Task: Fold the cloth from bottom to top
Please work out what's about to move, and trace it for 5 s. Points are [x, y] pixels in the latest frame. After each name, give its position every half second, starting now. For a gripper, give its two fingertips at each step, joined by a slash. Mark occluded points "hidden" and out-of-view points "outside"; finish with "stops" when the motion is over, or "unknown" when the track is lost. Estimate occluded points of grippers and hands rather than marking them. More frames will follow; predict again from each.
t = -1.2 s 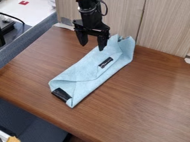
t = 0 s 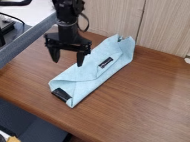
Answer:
light blue cloth: [94, 70] [94, 70] [94, 70] [95, 70] [97, 69] [100, 66] [105, 61] [107, 58] [110, 57] stops
black robot gripper: [56, 63]/[79, 67] [53, 78]/[75, 79] [49, 93]/[71, 92] [52, 98]/[70, 96] [58, 96]/[68, 95] [61, 92]/[65, 92] [75, 73]/[79, 71] [97, 57]/[102, 56] [106, 56]/[111, 56] [108, 59]/[113, 59] [107, 60]/[116, 59]

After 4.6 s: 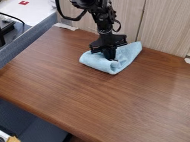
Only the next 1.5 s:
light blue cloth: [111, 56] [110, 57] [105, 58] [103, 58]
black robot gripper: [108, 60]/[113, 59] [105, 60]/[116, 58] [96, 60]/[115, 56] [94, 50]/[115, 48]

